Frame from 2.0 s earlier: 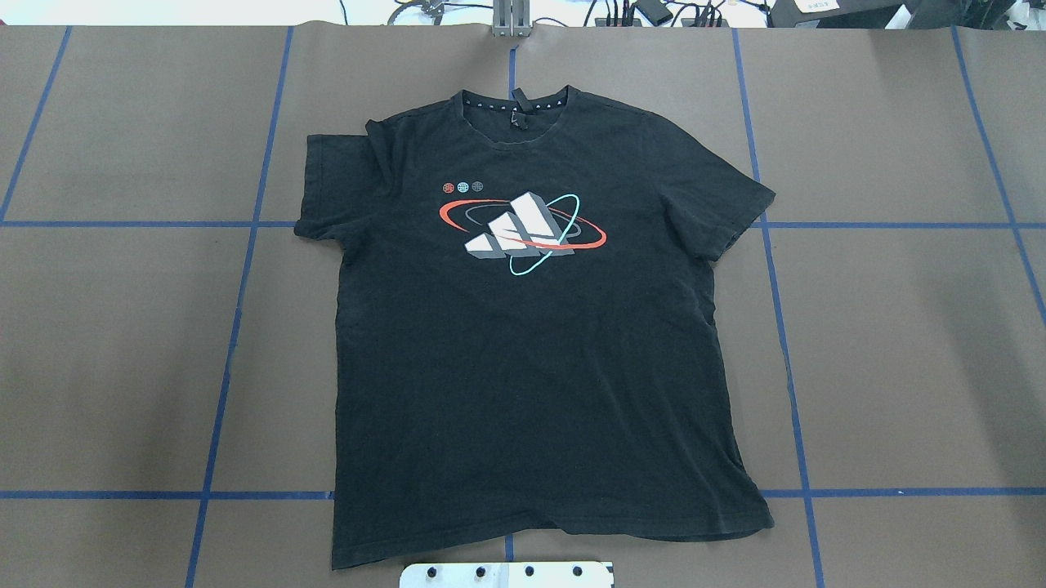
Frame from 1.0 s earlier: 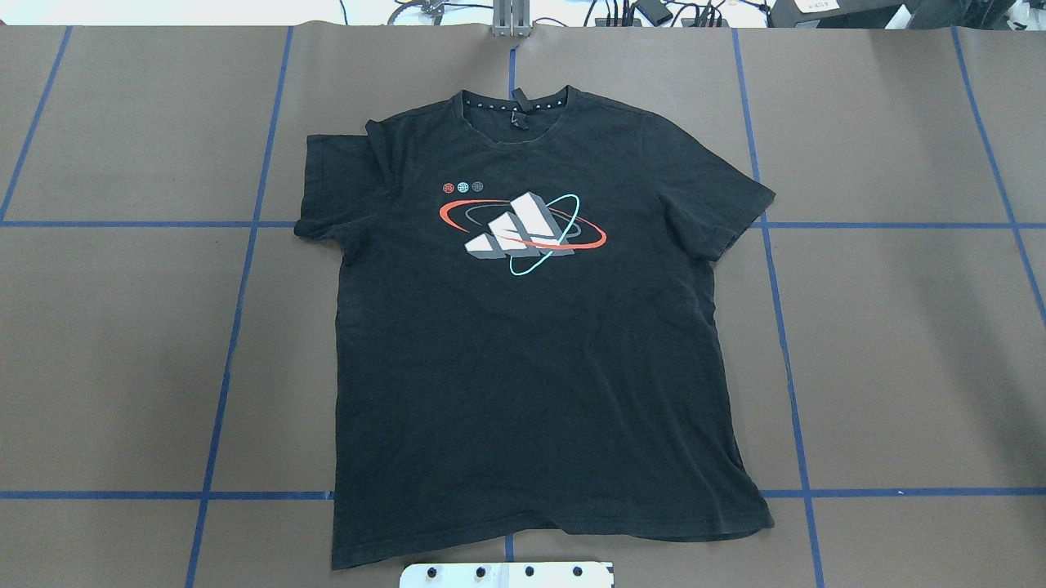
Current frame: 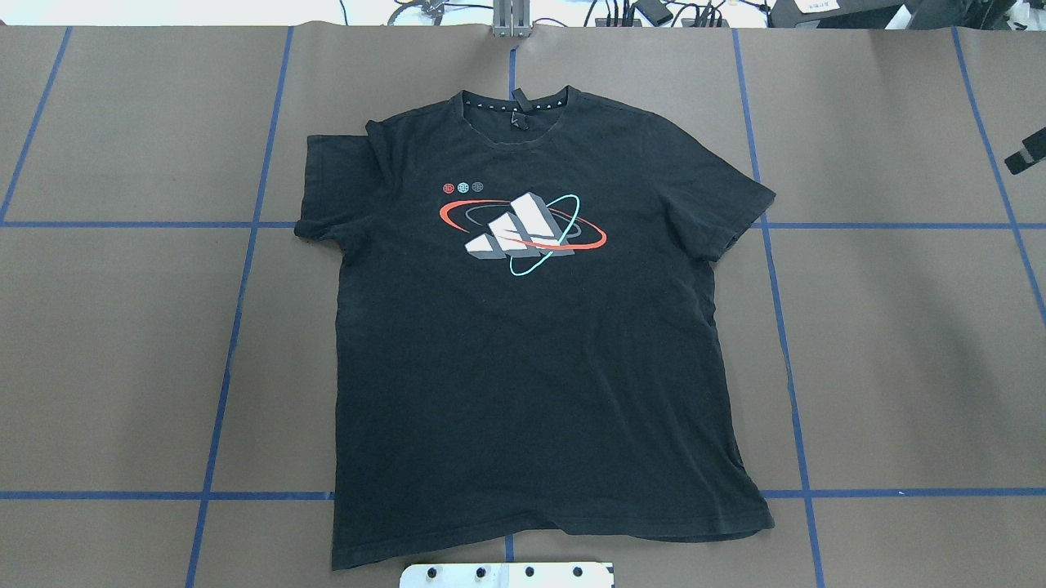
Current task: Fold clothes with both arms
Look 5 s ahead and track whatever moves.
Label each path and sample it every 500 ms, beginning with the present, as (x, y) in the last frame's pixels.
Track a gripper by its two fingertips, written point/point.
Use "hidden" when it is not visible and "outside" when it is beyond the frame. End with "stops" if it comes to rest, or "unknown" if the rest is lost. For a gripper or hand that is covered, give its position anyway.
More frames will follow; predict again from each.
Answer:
robot's left gripper: outside outside/(46, 96) (11, 90)/(69, 98) (16, 84)/(74, 92) stops
robot's right gripper: (1010, 168)/outside (884, 154)/(933, 140) (796, 172)/(841, 163) (763, 187)/(804, 179) (750, 199)/(784, 191) (750, 203)/(779, 196) (752, 204)/(778, 198) (755, 203)/(774, 199) (761, 202)/(766, 201) (754, 193)/(755, 193) (718, 163)/(719, 163)

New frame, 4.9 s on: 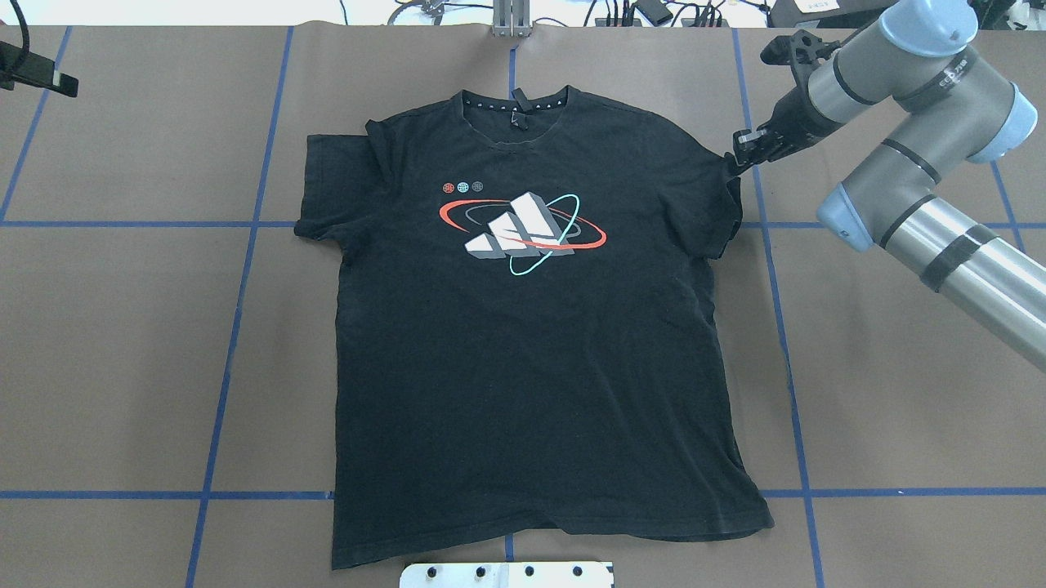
robot's left gripper: (15, 82)/(73, 89) (13, 85)/(71, 92) (11, 90)/(69, 97) (10, 91)/(69, 98) (25, 81)/(83, 87) (112, 64)/(166, 67) (236, 104)/(285, 103) (277, 113)/(322, 112) (294, 129)/(333, 130) (294, 134)/(330, 134) (301, 135)/(330, 135)
robot's right gripper: (730, 170)/(731, 170) (650, 153)/(651, 153) (594, 156)/(595, 156) (590, 154)/(593, 154) (549, 124)/(597, 131) (545, 98)/(602, 110) (546, 95)/(603, 108) (559, 89)/(616, 102) (566, 87)/(623, 101) stops

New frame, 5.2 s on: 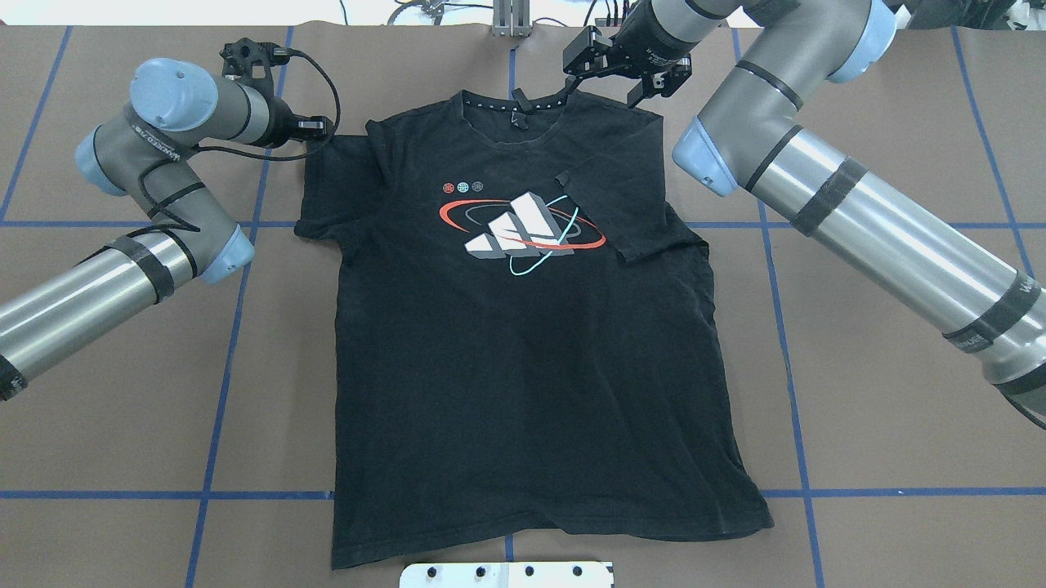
robot's left gripper: (303, 136)/(331, 136) (307, 138)/(332, 139) (313, 139)/(330, 139) (324, 136)/(324, 136) (338, 123)/(339, 123) (379, 122)/(379, 122) (460, 174)/(460, 174) (454, 158)/(455, 158) (459, 151)/(460, 151) (471, 157)/(472, 156) (450, 157)/(495, 143)
robot's right gripper: (569, 89)/(625, 102) (570, 91)/(626, 104) (570, 91)/(626, 104) (571, 91)/(627, 104) (575, 93)/(631, 106) (580, 95)/(636, 108) (589, 97)/(645, 110) stops

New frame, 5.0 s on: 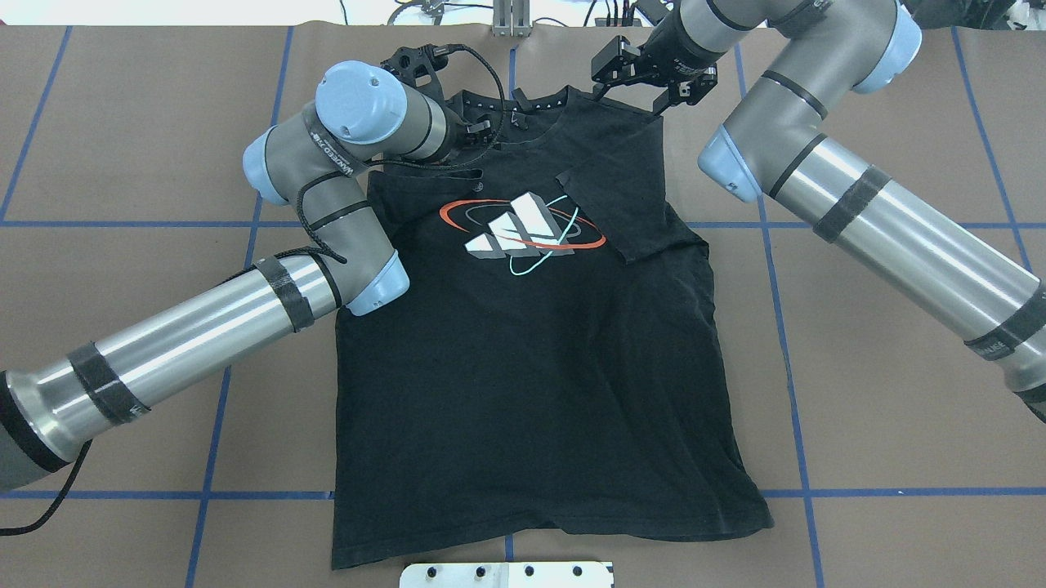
robot's left gripper: (448, 156)/(495, 142) (407, 114)/(460, 102) (349, 132)/(401, 124) (339, 153)/(391, 146) (364, 182)/(408, 177) (383, 183)/(397, 181) (395, 189)/(397, 189) (416, 209)/(417, 208) (433, 241)/(437, 241) (409, 260)/(456, 260) (380, 271)/(437, 272)
robot's right gripper: (596, 97)/(651, 110) (594, 97)/(649, 110) (590, 99)/(645, 112) (591, 103)/(646, 116) (592, 105)/(647, 117) (594, 105)/(648, 117) (598, 107)/(653, 119) (606, 114)/(660, 124) (609, 116)/(663, 126) (611, 116)/(665, 127) (622, 124)/(675, 136)

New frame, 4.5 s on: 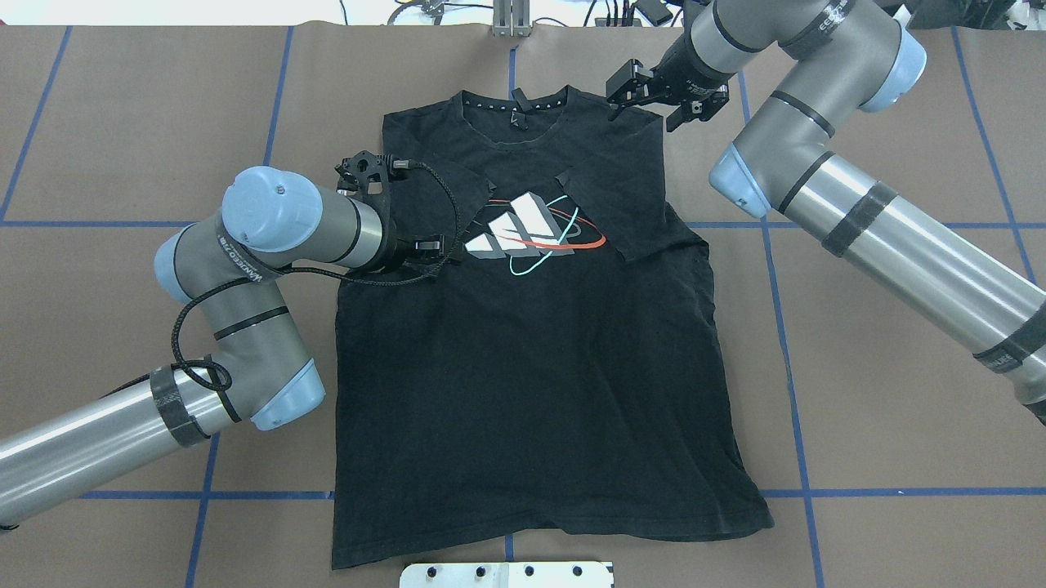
robot's left gripper: (412, 260)/(456, 260) (382, 270)/(439, 271) (326, 297)/(387, 293) (278, 331)/(328, 319) (286, 423)/(335, 406) (303, 517)/(355, 499) (311, 552)/(364, 533) (327, 566)/(373, 550) (340, 564)/(378, 551) (350, 562)/(370, 555) (356, 558)/(359, 557)
robot's right gripper: (611, 116)/(665, 127) (619, 121)/(672, 133) (669, 173)/(720, 186) (719, 234)/(770, 249) (737, 322)/(790, 333) (737, 356)/(790, 364) stops

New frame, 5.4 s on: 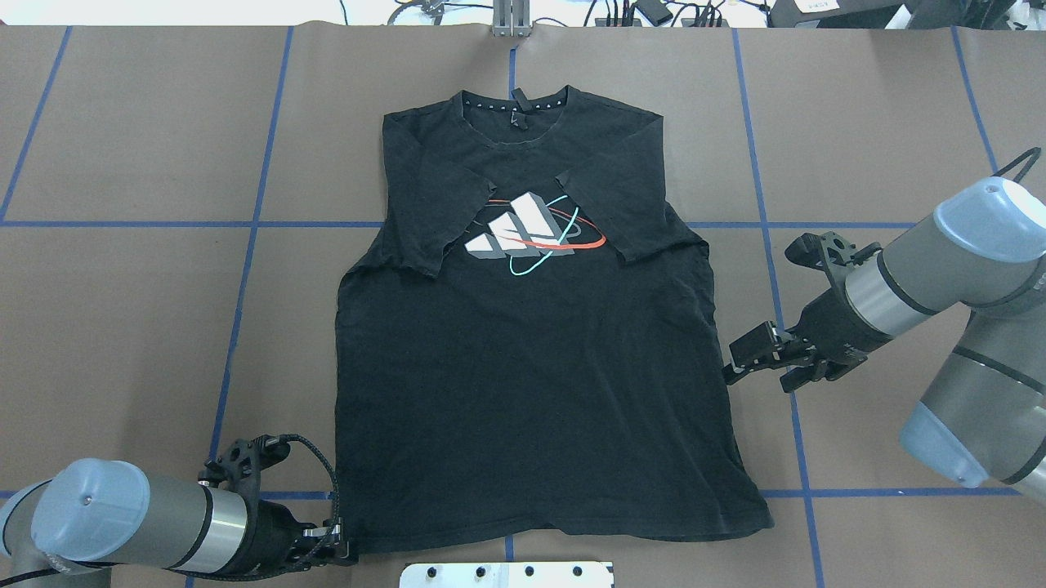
robot's left gripper: (354, 556)/(356, 555) (356, 557)/(358, 556) (361, 560)/(363, 559) (367, 569)/(369, 568) (368, 569)/(370, 568) (368, 569)/(370, 568) (366, 567)/(368, 566) (366, 568)/(368, 567) (366, 567)/(368, 567) (366, 563)/(368, 562) (358, 523)/(360, 522)
robot's right gripper: (725, 380)/(778, 387) (692, 419)/(749, 426) (701, 458)/(759, 462) (711, 479)/(770, 480) (717, 503)/(776, 502) (722, 507)/(778, 506) (731, 509)/(768, 508) (736, 510)/(771, 509) (744, 517)/(759, 517) (752, 508)/(753, 508) (767, 483)/(768, 483)

